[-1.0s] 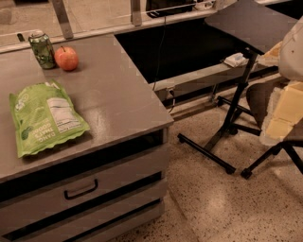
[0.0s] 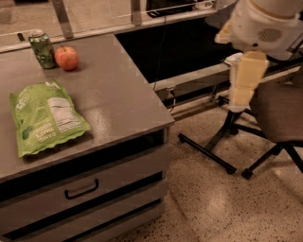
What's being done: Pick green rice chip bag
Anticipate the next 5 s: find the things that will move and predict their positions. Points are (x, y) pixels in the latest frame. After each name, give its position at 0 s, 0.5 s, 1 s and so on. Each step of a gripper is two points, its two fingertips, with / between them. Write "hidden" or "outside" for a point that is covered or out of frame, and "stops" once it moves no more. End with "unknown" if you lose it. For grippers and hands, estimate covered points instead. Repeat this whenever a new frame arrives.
robot gripper: (236, 110)/(216, 41) (190, 92)/(153, 36) (164, 93)/(114, 43) (146, 94)/(88, 49) (132, 89)/(69, 49) (112, 85)/(40, 56) (89, 86)/(12, 76) (77, 90)/(0, 92) (76, 95)/(0, 100) (74, 101)/(4, 110) (73, 106)/(9, 120)

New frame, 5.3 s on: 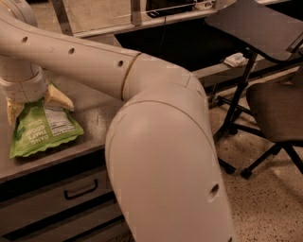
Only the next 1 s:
robot gripper: (72, 110)/(12, 126) (68, 110)/(17, 123) (65, 110)/(23, 119)

